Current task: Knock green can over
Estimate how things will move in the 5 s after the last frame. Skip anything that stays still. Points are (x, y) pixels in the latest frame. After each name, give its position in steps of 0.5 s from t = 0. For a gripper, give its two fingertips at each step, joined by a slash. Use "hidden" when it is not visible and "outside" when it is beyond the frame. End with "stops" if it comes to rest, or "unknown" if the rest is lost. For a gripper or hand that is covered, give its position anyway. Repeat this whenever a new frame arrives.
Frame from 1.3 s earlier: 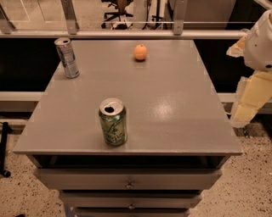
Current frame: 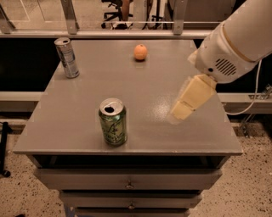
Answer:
green soda can: (113, 122) (113, 122) (113, 122) (113, 122) (113, 122) (112, 121) (110, 117) (114, 102) (112, 95) (108, 93) (104, 92)
robot gripper: (172, 120)/(190, 58) (152, 121)/(176, 63) (144, 125)/(171, 67) (129, 140)/(159, 84) (119, 147)/(150, 94) (107, 141)/(141, 93) (100, 132)/(136, 91) (108, 103)/(147, 71) (119, 93)/(156, 63) (132, 91)/(166, 60) (144, 89)/(175, 56)

